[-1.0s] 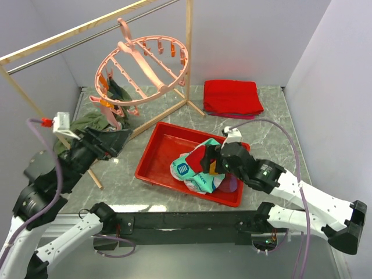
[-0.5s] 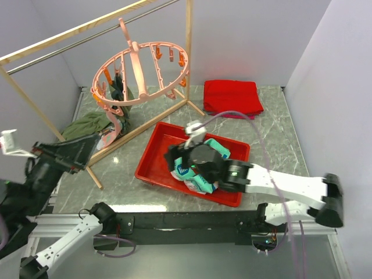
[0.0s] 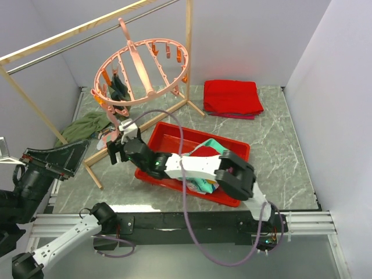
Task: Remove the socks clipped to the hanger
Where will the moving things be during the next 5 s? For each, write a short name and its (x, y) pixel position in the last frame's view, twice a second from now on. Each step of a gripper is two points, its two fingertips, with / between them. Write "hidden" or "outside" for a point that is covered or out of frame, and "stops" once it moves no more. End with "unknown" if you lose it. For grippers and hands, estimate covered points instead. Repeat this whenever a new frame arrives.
pink sock with green spots: (111, 127) (109, 123) (109, 124) (111, 134) (120, 150) (139, 162) (155, 163) (166, 161) (170, 162) (171, 162) (176, 168)
dark green sock: (120, 96) (118, 100) (118, 101) (119, 101) (118, 106) (115, 116) (117, 118) (119, 120) (119, 121) hidden hidden
robot's left gripper: (81, 140)/(88, 140) (86, 143)/(94, 142) (86, 144)/(95, 143) (80, 145)/(84, 144) (87, 146)/(92, 143) (112, 143)/(121, 138) (129, 137)/(137, 130) (133, 132)/(141, 122) (135, 119)/(144, 109) (142, 113)/(148, 105) (146, 108)/(147, 107)
robot's right gripper: (109, 149)/(127, 140) (106, 142)/(120, 136) (115, 138)/(115, 138) (108, 149)/(108, 149) (126, 169)/(126, 169) (146, 174)/(146, 174) (167, 172)/(167, 172) (181, 167)/(181, 167) (185, 165)/(185, 165) (186, 165)/(186, 165) (189, 170)/(189, 170)

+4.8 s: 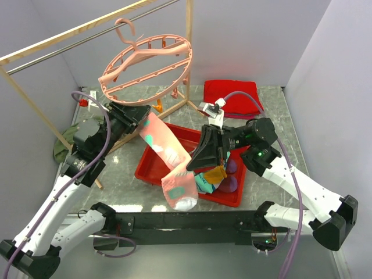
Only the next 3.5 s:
pink sock with green spots: (171, 163) (186, 177) (184, 171) (178, 161) (180, 154) (185, 153) stops
pink round clip hanger: (146, 68) (142, 67) (139, 66) stops
robot's left gripper: (146, 110)/(148, 107) (143, 112)/(148, 108) (119, 128)/(127, 124) (109, 162)/(112, 161) (118, 168)/(122, 164) (131, 170)/(134, 166) (147, 170)/(152, 166) (149, 186)/(153, 182)
robot's right gripper: (186, 167)/(186, 167) (192, 172)/(192, 172) (191, 159)/(191, 159) (172, 140)/(172, 140) (170, 147)/(174, 148) (184, 139)/(201, 140) (216, 159)/(230, 161) (216, 170)/(224, 173)

